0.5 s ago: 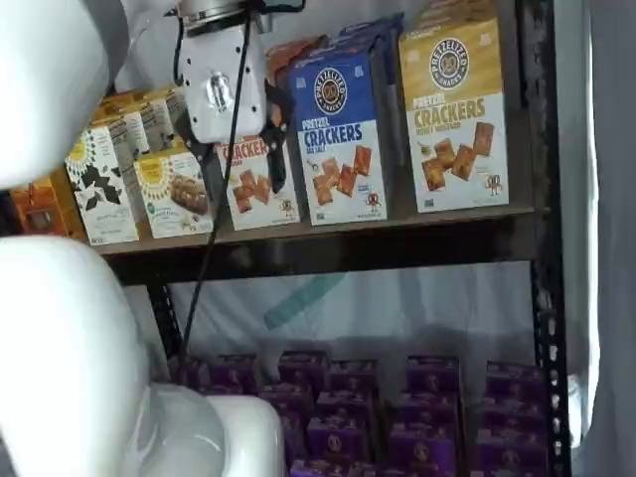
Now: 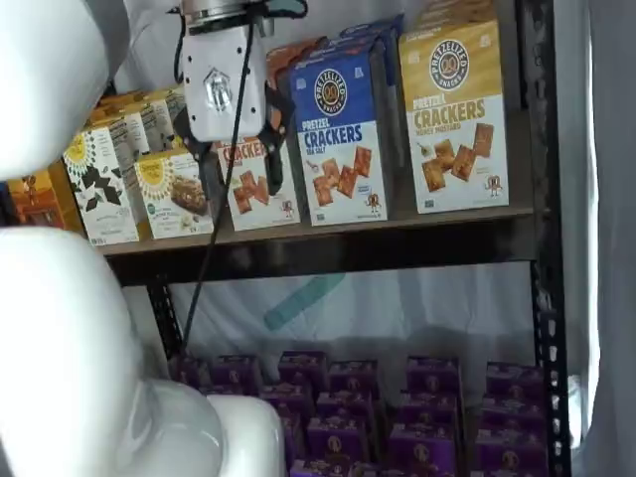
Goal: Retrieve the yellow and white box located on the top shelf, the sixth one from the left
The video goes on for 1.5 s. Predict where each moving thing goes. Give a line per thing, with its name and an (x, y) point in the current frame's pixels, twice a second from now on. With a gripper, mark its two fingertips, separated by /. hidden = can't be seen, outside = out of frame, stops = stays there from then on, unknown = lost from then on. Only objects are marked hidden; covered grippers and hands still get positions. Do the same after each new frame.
robot gripper: (210, 204)/(273, 196) (245, 197)/(307, 182) (284, 176)/(346, 160) (307, 163)/(369, 146)

